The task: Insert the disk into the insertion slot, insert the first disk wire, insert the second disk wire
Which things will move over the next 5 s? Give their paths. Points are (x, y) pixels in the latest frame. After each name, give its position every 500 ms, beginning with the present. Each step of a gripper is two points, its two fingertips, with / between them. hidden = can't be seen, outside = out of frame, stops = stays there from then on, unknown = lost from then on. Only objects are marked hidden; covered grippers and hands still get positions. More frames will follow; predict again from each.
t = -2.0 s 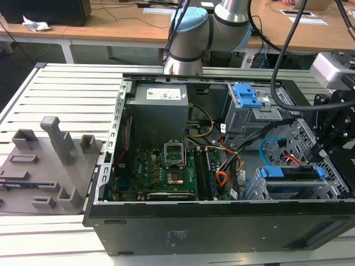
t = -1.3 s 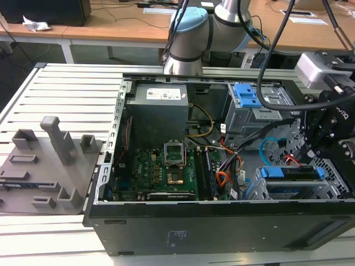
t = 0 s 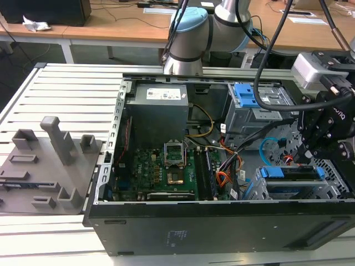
gripper: (297, 159)/(297, 160) (295, 156)/(299, 163) (286, 138)/(290, 146) (285, 138)/(291, 147) (285, 138)/(291, 146) (279, 137)/(285, 145) (274, 138)/(280, 146) (275, 140)/(279, 145) (276, 142)/(278, 144) (280, 150)/(282, 153) (282, 154)/(284, 157)

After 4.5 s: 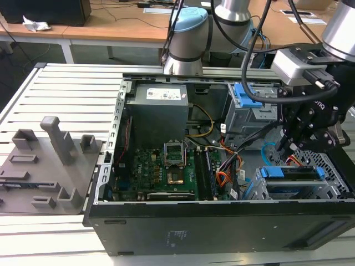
blue SATA cable: (268, 150) (269, 151) (269, 152) (270, 152) (274, 152) (276, 152) (277, 152) stops
gripper: (280, 150)/(282, 153) (282, 154)/(284, 157) (281, 155)/(282, 158) (280, 156)/(281, 159) (286, 158)/(287, 161) (289, 159)/(290, 162) (290, 161)/(291, 163) (290, 163)/(292, 166) stops

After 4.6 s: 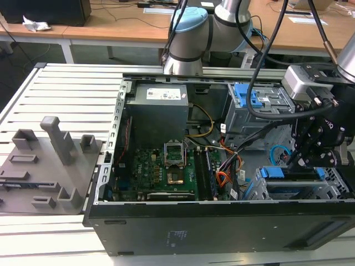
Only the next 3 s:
gripper: (290, 165)/(292, 168) (292, 164)/(293, 167) (292, 166)/(293, 169) (292, 166)/(293, 169) (293, 162)/(296, 169) (300, 153)/(302, 156) (294, 150)/(294, 151)

